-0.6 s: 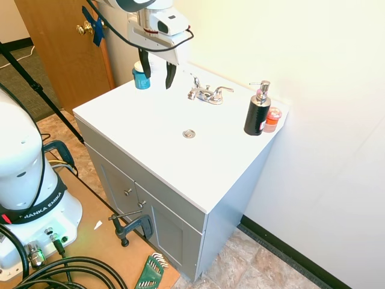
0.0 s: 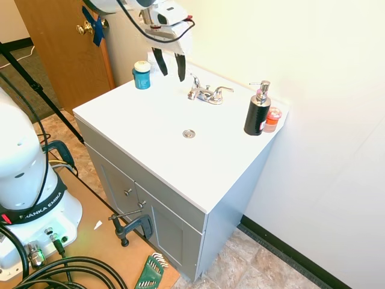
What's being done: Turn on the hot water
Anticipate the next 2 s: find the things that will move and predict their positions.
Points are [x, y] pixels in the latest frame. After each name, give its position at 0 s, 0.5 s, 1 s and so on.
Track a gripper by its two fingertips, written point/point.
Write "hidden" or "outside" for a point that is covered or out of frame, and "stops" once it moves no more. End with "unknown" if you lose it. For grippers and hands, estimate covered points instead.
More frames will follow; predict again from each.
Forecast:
gripper: [180, 79]/[164, 73] [197, 67]/[185, 64] [200, 66]/[189, 63] [200, 72]/[190, 69] [197, 82]/[187, 79]

